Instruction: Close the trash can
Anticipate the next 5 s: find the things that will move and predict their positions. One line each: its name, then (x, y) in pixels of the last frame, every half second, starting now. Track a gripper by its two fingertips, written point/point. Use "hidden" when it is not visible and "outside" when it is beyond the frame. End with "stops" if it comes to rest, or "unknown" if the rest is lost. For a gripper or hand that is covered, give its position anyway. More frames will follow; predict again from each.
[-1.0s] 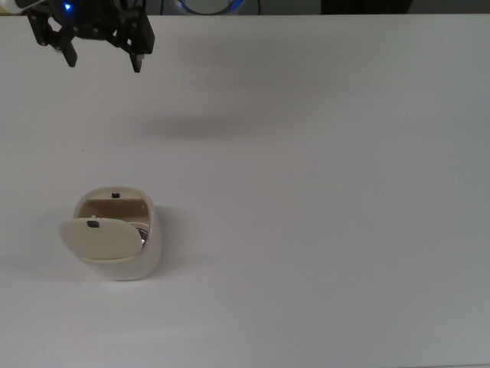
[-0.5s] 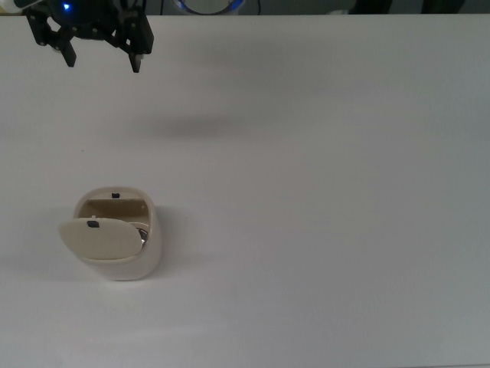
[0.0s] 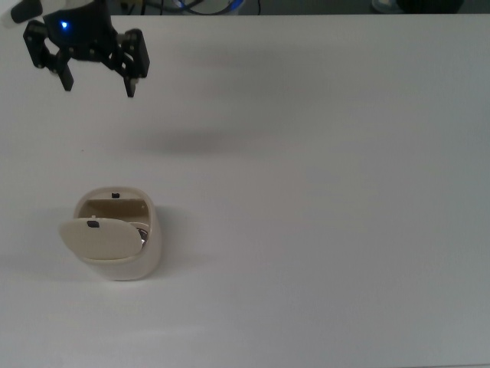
beige trash can lid: (102, 238) (102, 238) (102, 238) (102, 238) (102, 238) (103, 234) (108, 224) (110, 223) stops
gripper: (71, 88)/(129, 94) (85, 152)/(121, 161) (114, 189)/(127, 192) (93, 202)/(104, 204) (89, 222)/(100, 224) (94, 229)/(104, 231) (109, 207)/(119, 209) (115, 204)/(124, 205) (120, 199)/(129, 200) (122, 200)/(129, 200) (108, 195)/(134, 198)

